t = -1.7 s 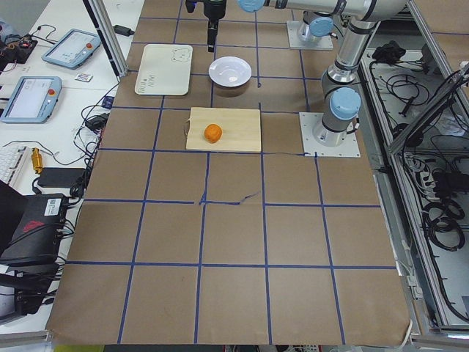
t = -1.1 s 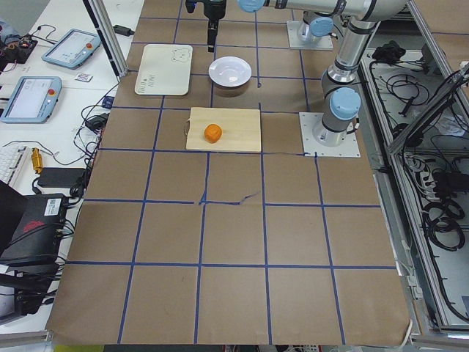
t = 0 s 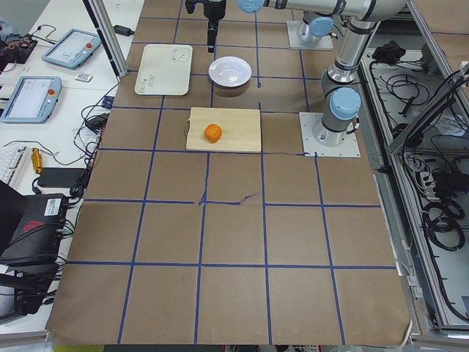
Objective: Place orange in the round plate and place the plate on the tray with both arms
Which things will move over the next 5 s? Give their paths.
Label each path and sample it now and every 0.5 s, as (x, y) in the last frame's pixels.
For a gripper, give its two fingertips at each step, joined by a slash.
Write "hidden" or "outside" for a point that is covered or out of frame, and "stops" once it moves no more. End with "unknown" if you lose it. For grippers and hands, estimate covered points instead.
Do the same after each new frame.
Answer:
orange: (213, 133) (213, 133) (213, 133) (213, 133) (213, 133) (214, 133) (213, 131) (216, 109) (225, 84) (230, 70) (231, 72)
robot's left gripper: (212, 54)/(214, 40) (212, 54)/(214, 40) (213, 59)/(216, 45) (216, 85)/(224, 72) (205, 119)/(218, 108) (207, 139)/(218, 127) (211, 142)/(219, 131) (211, 121)/(217, 110) (223, 90)/(227, 80) (235, 77)/(236, 68) (231, 75)/(232, 62)

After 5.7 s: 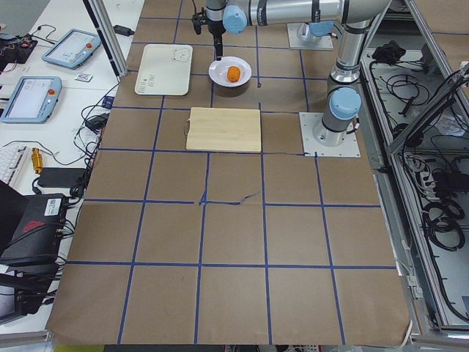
orange: (233, 74) (233, 74) (233, 74) (233, 74) (233, 74) (233, 74) (233, 74) (233, 74) (233, 75) (229, 75) (220, 74)
robot's left gripper: (220, 61)/(218, 47) (219, 46)/(216, 32) (215, 48)/(213, 34) stops
robot's right gripper: (226, 1)/outside (223, 6)/outside (219, 15)/(220, 5) (228, 28)/(229, 19) (231, 42)/(233, 36) (224, 52)/(225, 48) (225, 61)/(225, 57) (226, 65)/(227, 62) (228, 67)/(228, 65) stops

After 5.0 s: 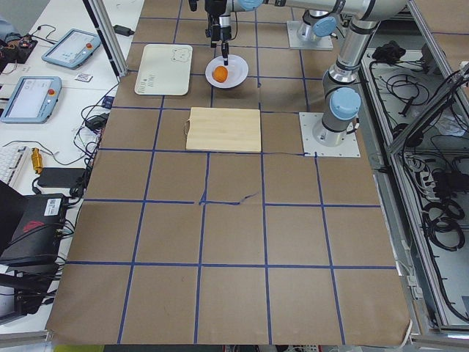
orange: (220, 74) (213, 71) (198, 69) (182, 66) (171, 66) (169, 68) stops
white round plate: (226, 71) (215, 66) (198, 64) (181, 62) (170, 62) (169, 64) (169, 66) stops
robot's right gripper: (228, 68)/(228, 67) (217, 62)/(217, 62) (199, 52)/(199, 52) (180, 52)/(180, 52) (174, 60)/(174, 59) (173, 60)/(173, 60) (174, 62)/(174, 62) (170, 58)/(172, 58) (169, 42)/(173, 41) (190, 18)/(195, 12) (209, 2)/outside

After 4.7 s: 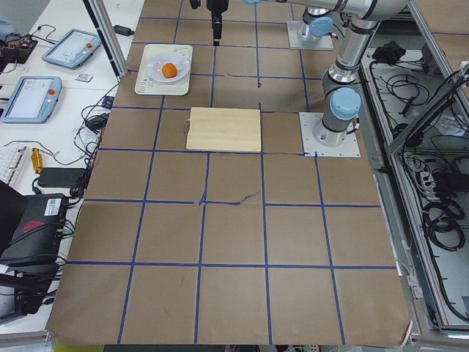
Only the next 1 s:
robot's right gripper: (199, 10)/(204, 3) outside outside

